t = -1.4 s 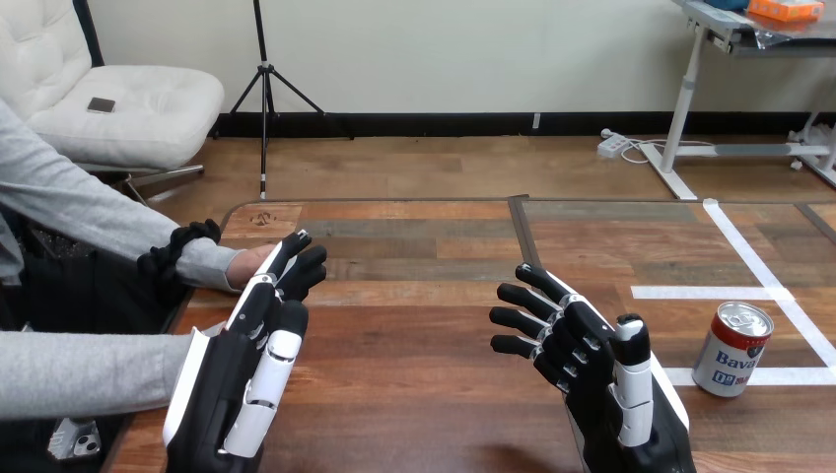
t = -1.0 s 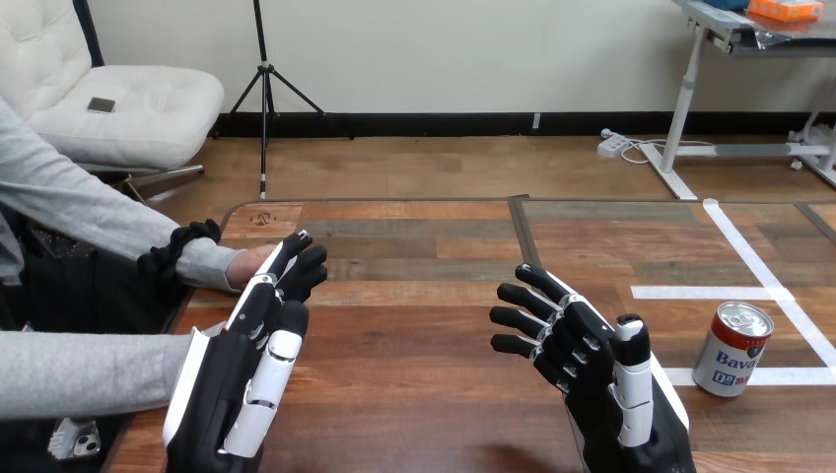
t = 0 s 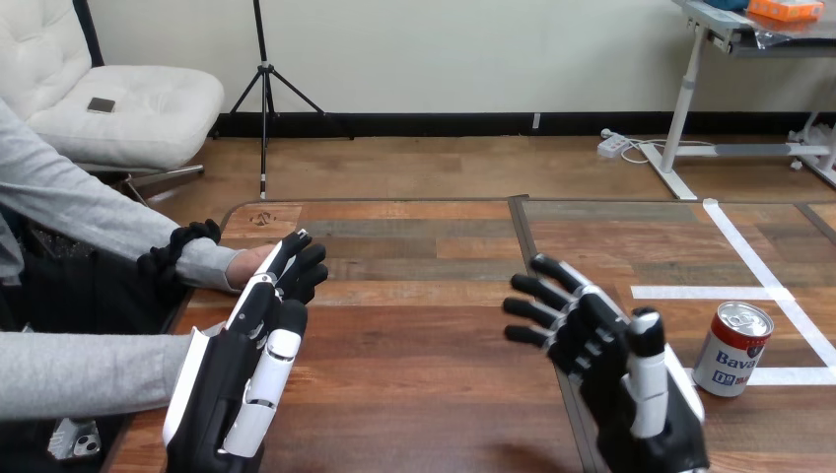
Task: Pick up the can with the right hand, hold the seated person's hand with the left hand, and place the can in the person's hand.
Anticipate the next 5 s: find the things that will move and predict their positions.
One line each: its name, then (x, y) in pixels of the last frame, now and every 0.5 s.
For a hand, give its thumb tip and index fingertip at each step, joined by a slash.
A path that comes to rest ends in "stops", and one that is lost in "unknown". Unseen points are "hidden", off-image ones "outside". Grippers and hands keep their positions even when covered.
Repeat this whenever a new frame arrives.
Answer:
right robot hand: (645, 315)/(533, 261) (692, 282)/(585, 225) (739, 250)/(636, 189) (778, 229)/(685, 171) (793, 218)/(719, 169) (803, 213)/(744, 176) (812, 212)/(766, 188) (822, 214)/(783, 202) (826, 218)/(790, 215) (822, 226)/(790, 230) (815, 238)/(789, 248)

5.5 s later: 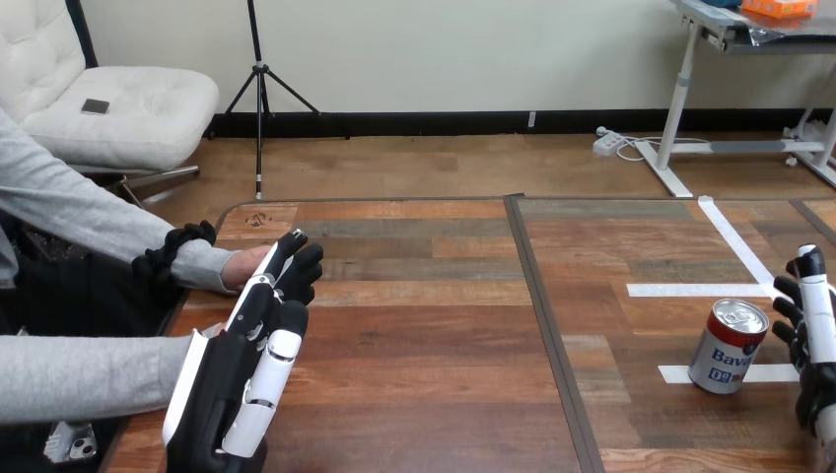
right robot hand: (809, 250)/(789, 265) (779, 259)/(782, 270) (746, 270)/(773, 274) (715, 287)/(762, 275) (701, 300)/(758, 274) (695, 305)/(757, 275) (692, 312)/(757, 276) (688, 316)/(755, 277) (683, 320)/(748, 278) (684, 322)/(745, 279) (688, 325)/(740, 284)

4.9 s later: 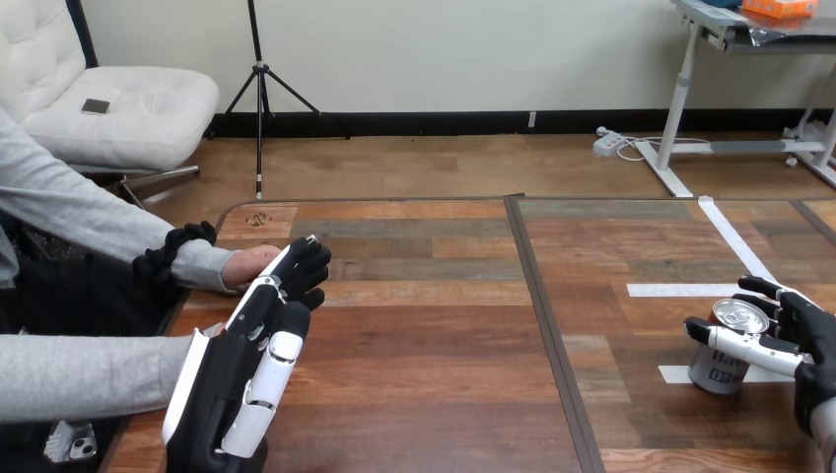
red and white can: (730, 348) (731, 344) (733, 341) (735, 340) (736, 341) (733, 340) (729, 338) (725, 332) (718, 325) (709, 307) (695, 298)
left robot hand: (298, 306)/(316, 239) (297, 306)/(321, 242) (295, 304)/(324, 242) (293, 303)/(327, 243) (291, 302)/(327, 244) (290, 301)/(327, 243) (290, 301)/(327, 243) (292, 301)/(329, 244) (294, 302)/(330, 246) stops
right robot hand: (687, 324)/(741, 282) (690, 328)/(735, 290) (693, 329)/(742, 297) (695, 330)/(747, 302) (695, 325)/(746, 301) (692, 324)/(741, 299) (690, 321)/(735, 295) (687, 315)/(730, 289) (682, 308)/(724, 282) (671, 294)/(709, 264) (654, 290)/(689, 255)

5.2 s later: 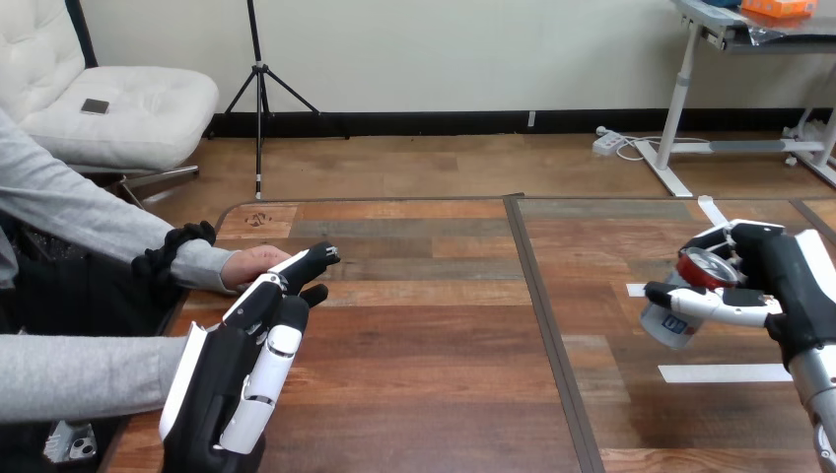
red and white can: (688, 298) (674, 298) (664, 297) stops
left robot hand: (297, 299)/(336, 251) (283, 294)/(324, 243) (273, 283)/(312, 246) (264, 281)/(286, 252) (282, 306)/(264, 237) (279, 331)/(242, 218) (257, 336)/(225, 209) (245, 333)/(220, 203) (244, 344)/(233, 216) (234, 376)/(232, 258) (223, 398)/(226, 285)
right robot hand: (647, 290)/(679, 253) (630, 295)/(661, 253) (621, 297)/(648, 253) (618, 301)/(644, 256) stops

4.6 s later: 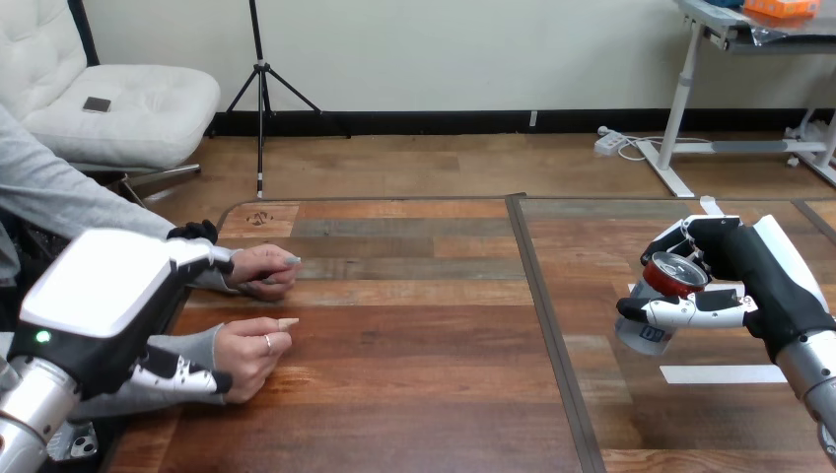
left robot hand: (231, 383)/(231, 268) (220, 402)/(225, 289) (210, 420)/(218, 310) (200, 435)/(212, 327) (197, 437)/(207, 328) (196, 436)/(200, 322) (196, 432)/(194, 308) (196, 426)/(190, 297) (196, 421)/(188, 293) stops
human hand (with ring) on the left: (294, 321)/(286, 337) (295, 322)/(287, 338) (297, 322)/(288, 339) (298, 323)/(289, 340) (300, 324)/(291, 341) (302, 326)/(293, 343) (305, 329)/(295, 346) (311, 332)/(300, 348) (317, 335)/(305, 350) stops

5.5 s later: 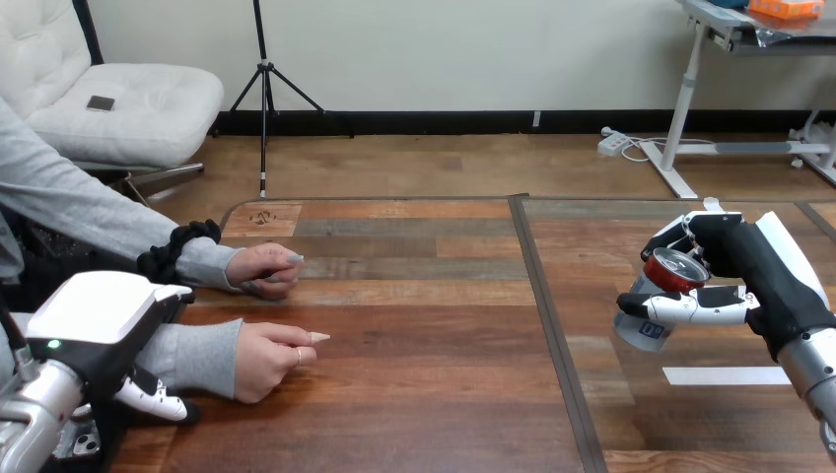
left robot hand: (197, 416)/(193, 297) (199, 413)/(202, 298) (199, 412)/(208, 301) (194, 417)/(204, 311) (189, 423)/(201, 321) (185, 423)/(194, 322) (181, 423)/(186, 323) (178, 423)/(179, 323) (178, 424)/(180, 324) stops

